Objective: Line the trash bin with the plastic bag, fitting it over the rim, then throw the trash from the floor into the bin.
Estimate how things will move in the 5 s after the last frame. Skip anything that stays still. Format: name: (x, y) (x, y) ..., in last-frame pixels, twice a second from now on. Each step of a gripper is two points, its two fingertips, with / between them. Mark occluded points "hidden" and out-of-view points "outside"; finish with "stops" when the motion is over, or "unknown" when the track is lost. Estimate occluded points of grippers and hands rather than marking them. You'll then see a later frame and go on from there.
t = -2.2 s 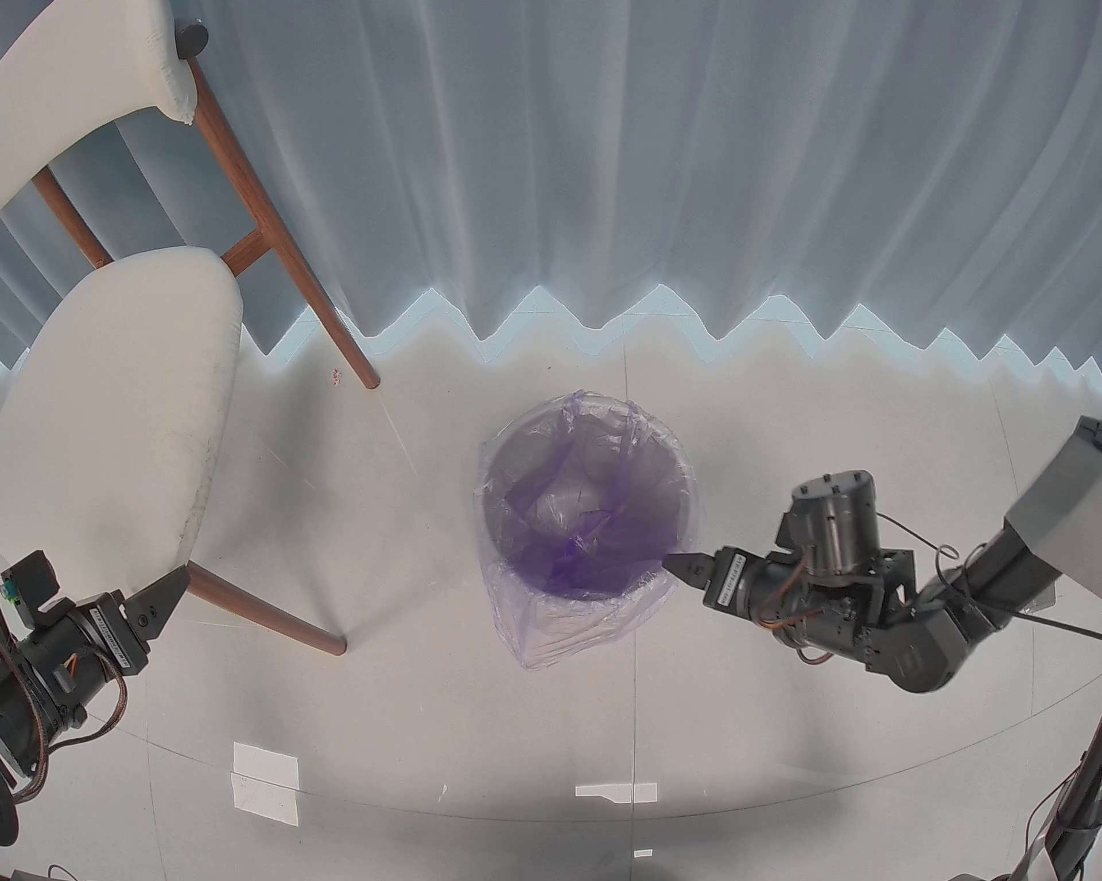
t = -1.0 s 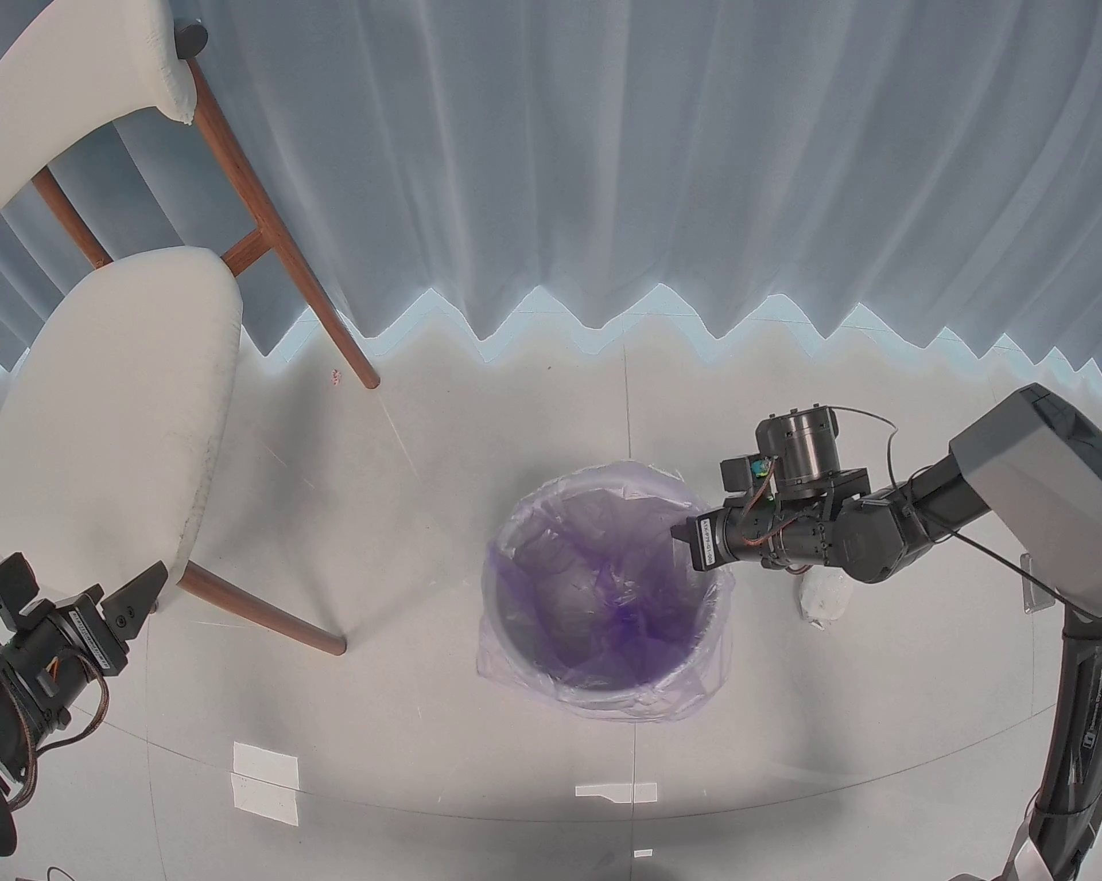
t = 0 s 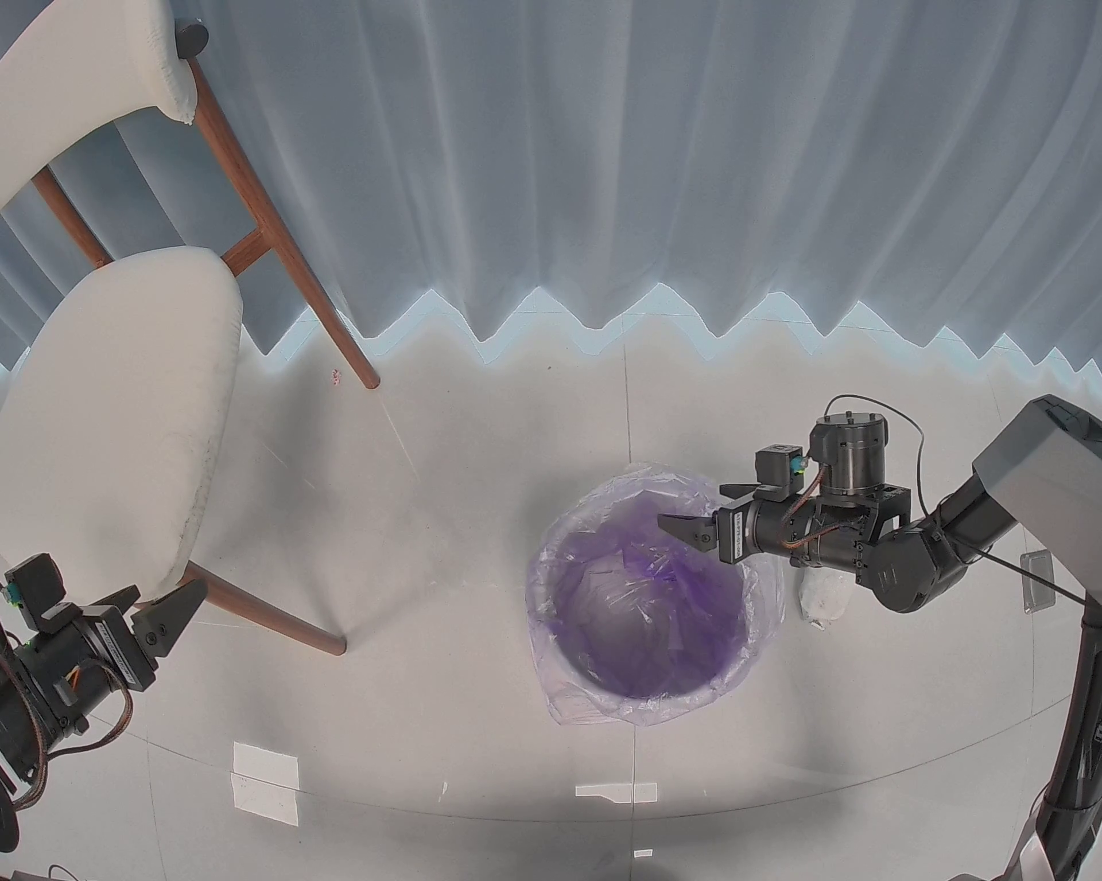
robot's left gripper: (139, 590)/(204, 585) (177, 595)/(245, 600) (196, 583)/(267, 589) (289, 558)/(361, 562) (526, 570)/(602, 513) (643, 588)/(706, 517) (664, 576)/(711, 521) (696, 514)/(698, 511) (684, 498)/(686, 494) (677, 495)/(703, 460) (643, 511)/(698, 437)
robot's right gripper: (664, 522)/(724, 496) (715, 481)/(775, 467) (706, 535)/(749, 501) (728, 541)/(761, 512) (720, 536)/(757, 503) (710, 543)/(749, 503) (705, 547)/(744, 506) (706, 551)/(745, 510) (714, 532)/(749, 495) (743, 518)/(779, 486) (758, 526)/(797, 492)

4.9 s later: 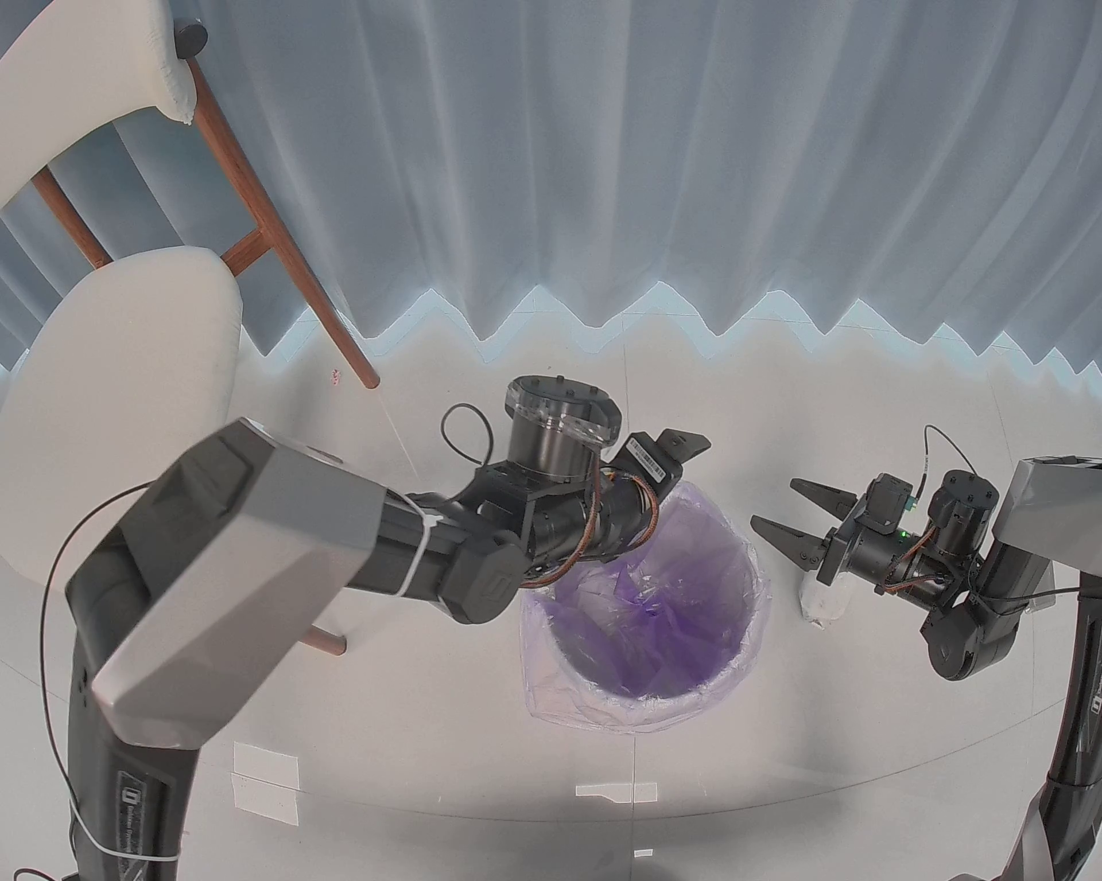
round trash bin: (644, 599) (644, 599) (641, 594) (632, 581) stops
purple plastic bag: (646, 604) (644, 604) (640, 599) (629, 586) stops
robot's left gripper: (650, 516)/(704, 447) (545, 465)/(600, 366) (299, 434)/(316, 314) (259, 439)/(268, 318) (269, 516)/(282, 404) (356, 601)/(393, 524) (440, 577)/(483, 524) (479, 581)/(523, 534) (495, 578)/(538, 532) (515, 559)/(517, 557) (509, 573)/(511, 571)
robot's right gripper: (757, 524)/(795, 490) (740, 546)/(779, 509) (718, 541)/(759, 510) (713, 521)/(755, 501) (711, 536)/(755, 514) (787, 499)/(834, 497) (828, 489)/(871, 497) (834, 491)/(877, 501) (838, 498)/(880, 508) (837, 506)/(880, 516) (837, 510)/(880, 520)

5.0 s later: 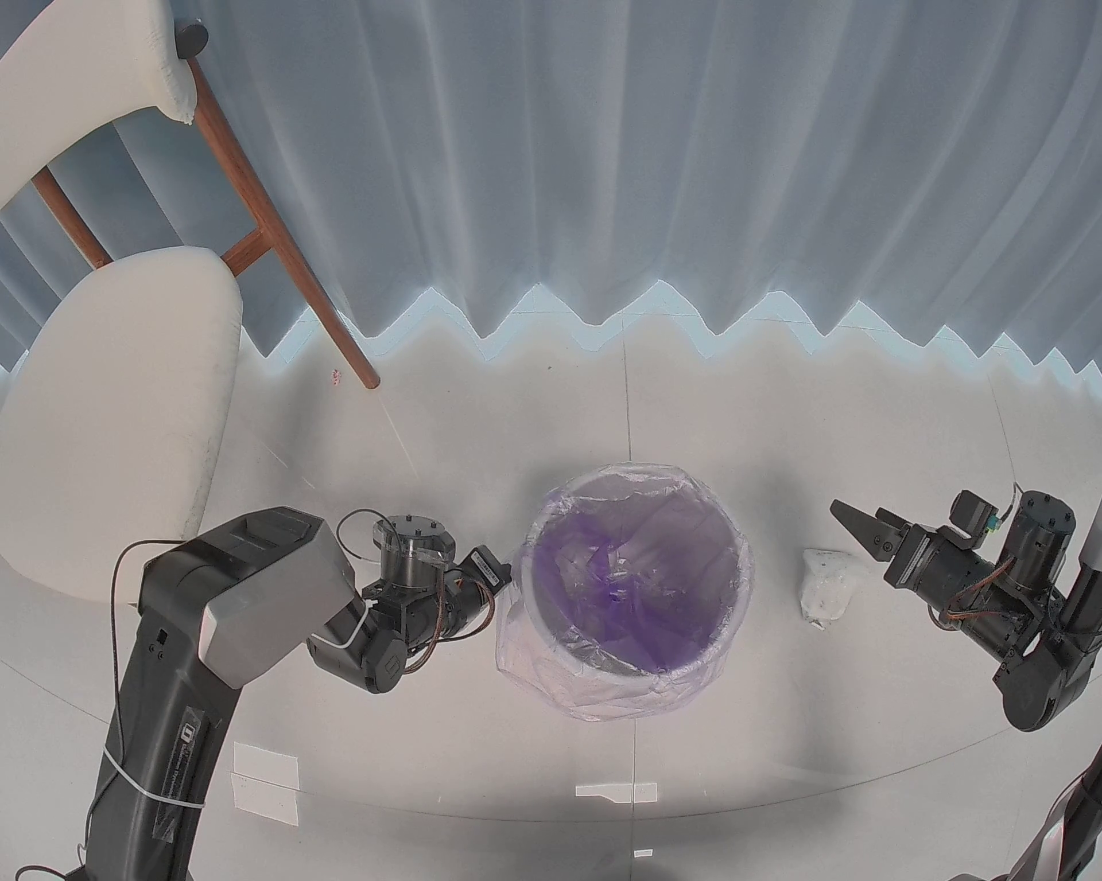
robot's left gripper: (509, 573)/(511, 571) (501, 585)/(508, 578) (452, 598)/(497, 547) (364, 553)/(403, 479) (191, 628)/(236, 617) (105, 748)/(180, 790) (56, 741)/(135, 783) stops
robot's right gripper: (837, 510)/(880, 520) (843, 513)/(886, 522) (856, 528)/(901, 538) (867, 577)/(916, 579) (890, 573)/(945, 585) (900, 589)/(956, 613) (999, 545)/(1050, 568) (1036, 634)/(1089, 638) (1018, 653)/(1069, 646) (944, 662)/(1002, 672) (907, 674)/(961, 691)

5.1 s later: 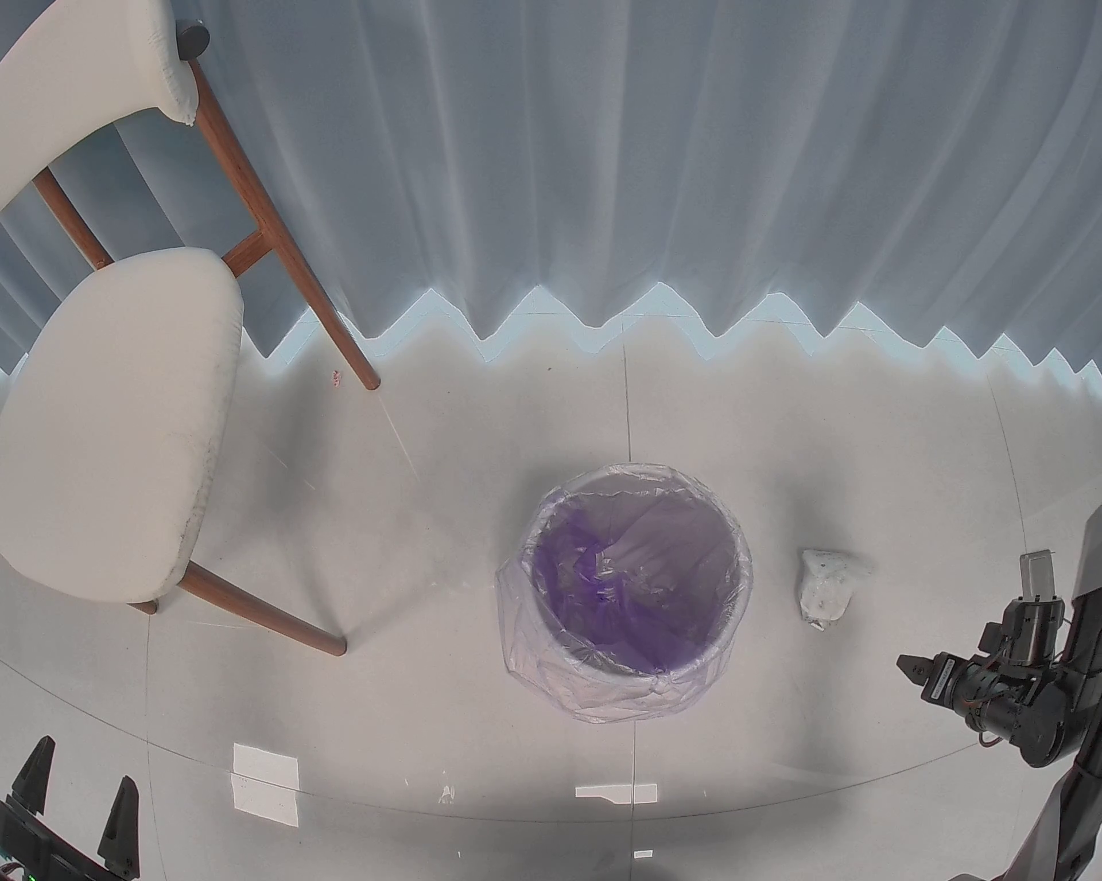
crumpled white wrapper: (828, 585) (828, 585) (828, 585) (828, 585) (828, 585) (828, 585) (826, 585) (827, 591) (849, 585) (897, 547) (922, 501)
robot's right gripper: (902, 668)/(955, 685) (845, 708)/(904, 709) (826, 665)/(882, 670) (822, 620)/(875, 627) (832, 580)/(882, 592) (836, 567)/(883, 588) (830, 554)/(870, 583) (848, 571)/(851, 573) (871, 558)/(874, 560) (929, 499)/(932, 502) (969, 488)/(973, 486)

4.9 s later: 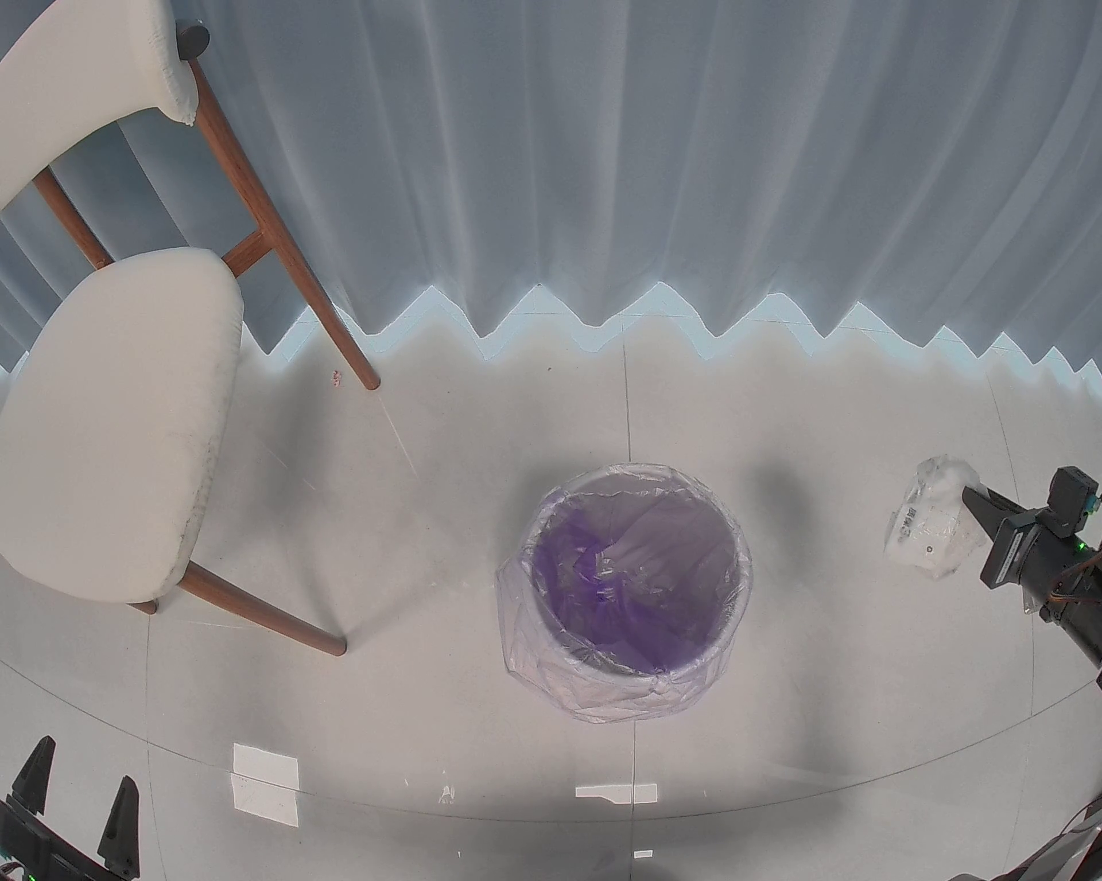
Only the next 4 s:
crumpled white wrapper: (935, 516) (872, 442) (755, 448) (689, 512) (642, 542) (620, 585) stops
robot's right gripper: (967, 497)/(971, 496) (934, 417)/(938, 415) (782, 424)/(787, 421) (694, 516)/(699, 513) (655, 522)/(674, 512) (694, 526)/(771, 492) (921, 567)/(986, 542) (984, 678)/(1047, 643) (1020, 739)/(1079, 703)

